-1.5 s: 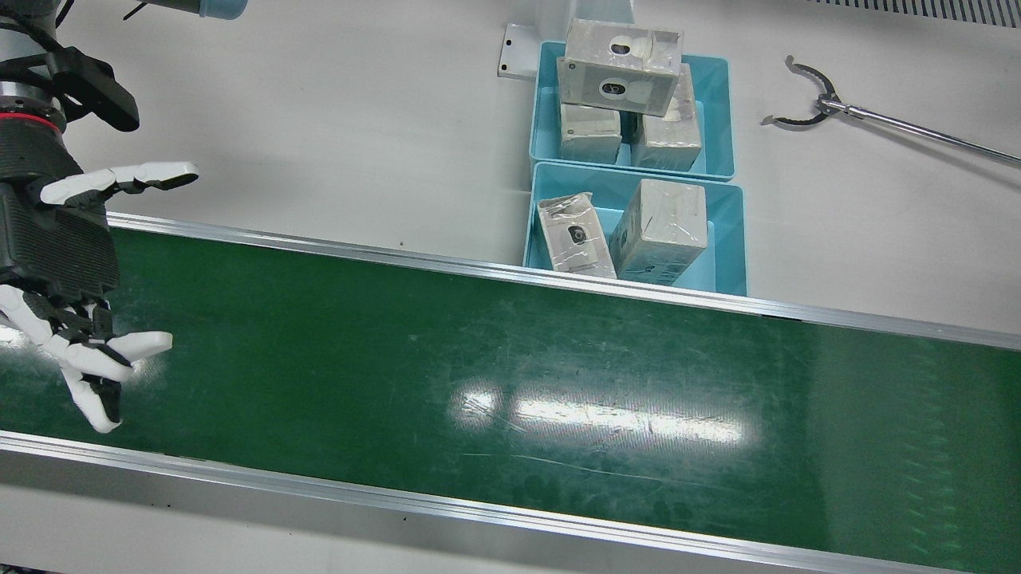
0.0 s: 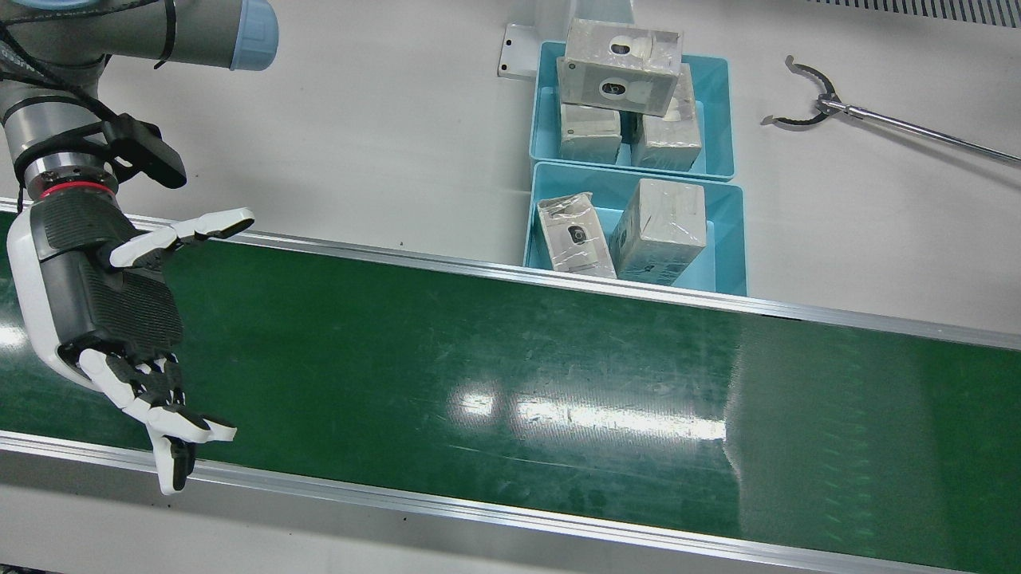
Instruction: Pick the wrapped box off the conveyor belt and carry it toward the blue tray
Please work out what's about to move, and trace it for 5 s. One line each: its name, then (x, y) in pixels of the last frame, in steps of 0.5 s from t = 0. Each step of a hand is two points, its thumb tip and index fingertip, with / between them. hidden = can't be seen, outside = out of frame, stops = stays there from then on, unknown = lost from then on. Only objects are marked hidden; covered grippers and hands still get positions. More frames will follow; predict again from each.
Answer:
white and black robot hand: (252, 218)/(235, 432) (235, 216)/(214, 427) (217, 213)/(194, 423) (199, 210)/(174, 418) (190, 209)/(163, 419) (185, 208)/(157, 419) (184, 207)/(157, 419) (182, 205)/(158, 418) (181, 205)/(157, 418) (184, 207)/(160, 417) (195, 210)/(173, 415)

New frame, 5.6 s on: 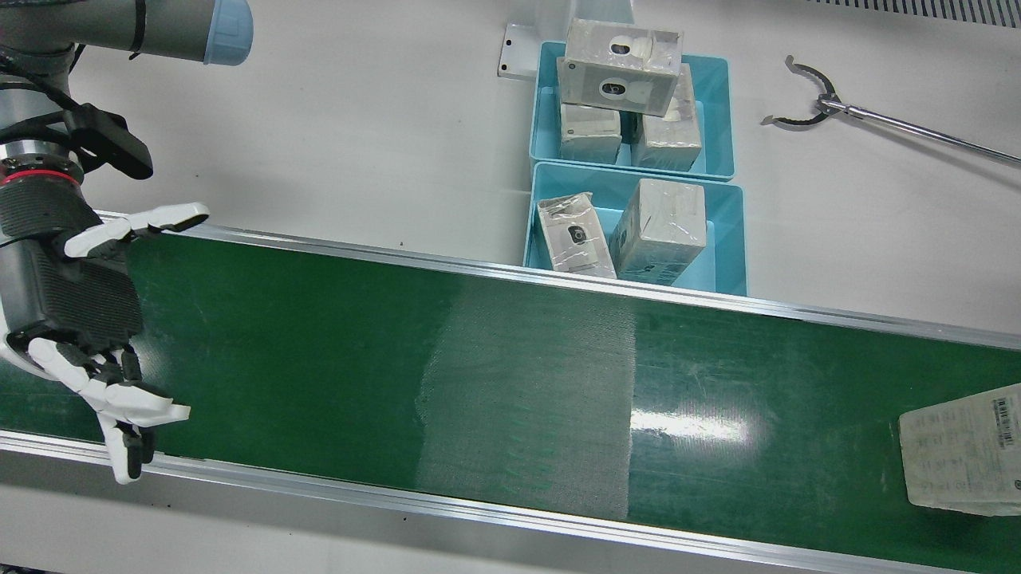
plastic-wrapped white box: (983, 450) (969, 445) (950, 439) (925, 434) (894, 430) (864, 426) (832, 421) (796, 416) (762, 412) (728, 407) (693, 403)
white and black robot hand: (207, 214)/(188, 413) (254, 237)/(221, 414) (285, 233)/(249, 415) (292, 190)/(268, 416) (304, 210)/(282, 417) (316, 231)/(295, 418) (316, 247)/(294, 416) (266, 247)/(235, 400) (266, 241)/(236, 394) (265, 236)/(237, 389) (272, 233)/(246, 401)

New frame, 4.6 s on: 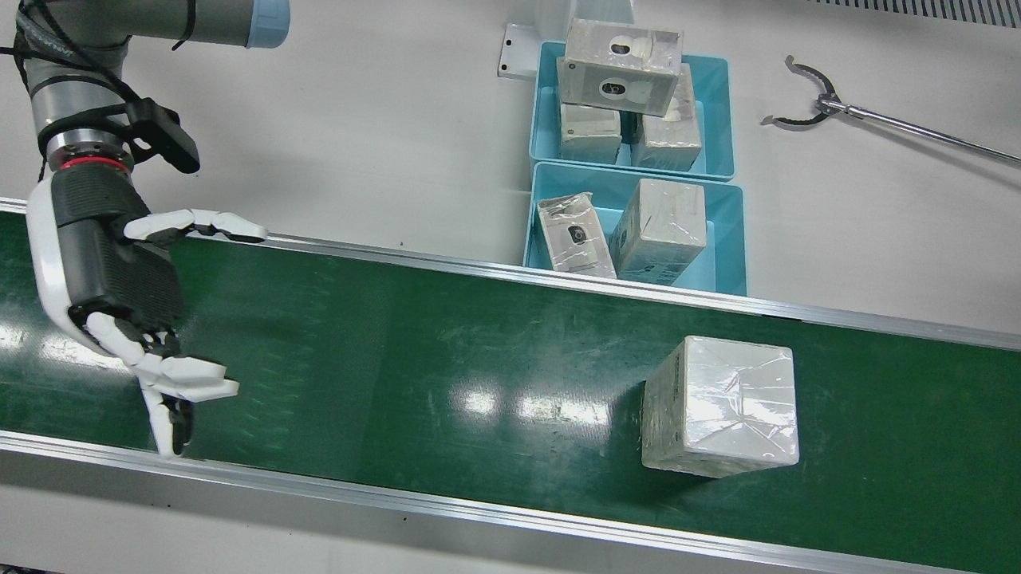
plastic-wrapped white box: (721, 407) (686, 402) (652, 397) (619, 392) (584, 387) (549, 383) (513, 378) (479, 374) (445, 369) (413, 364) (381, 360)
white and black robot hand: (265, 234)/(238, 387) (274, 233)/(248, 405) (288, 250)/(262, 416) (317, 265)/(292, 432) (340, 263)/(316, 447) (329, 262)/(306, 443) (317, 262)/(295, 440) (316, 264)/(292, 440) (324, 268)/(300, 440) (341, 275)/(330, 433) (357, 283)/(361, 425)

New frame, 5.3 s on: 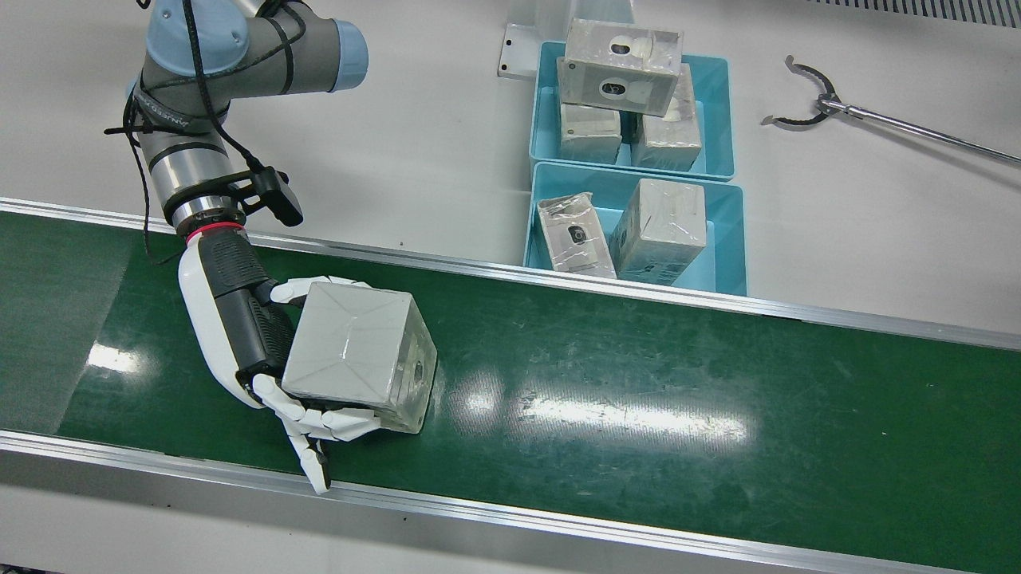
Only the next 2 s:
plastic-wrapped white box: (362, 357) (430, 276) (497, 195) (565, 113) (605, 111)
white and black robot hand: (367, 287)/(380, 421) (431, 209)/(445, 344) (495, 131)/(509, 267) (558, 53)/(574, 190) (581, 61)/(611, 159)

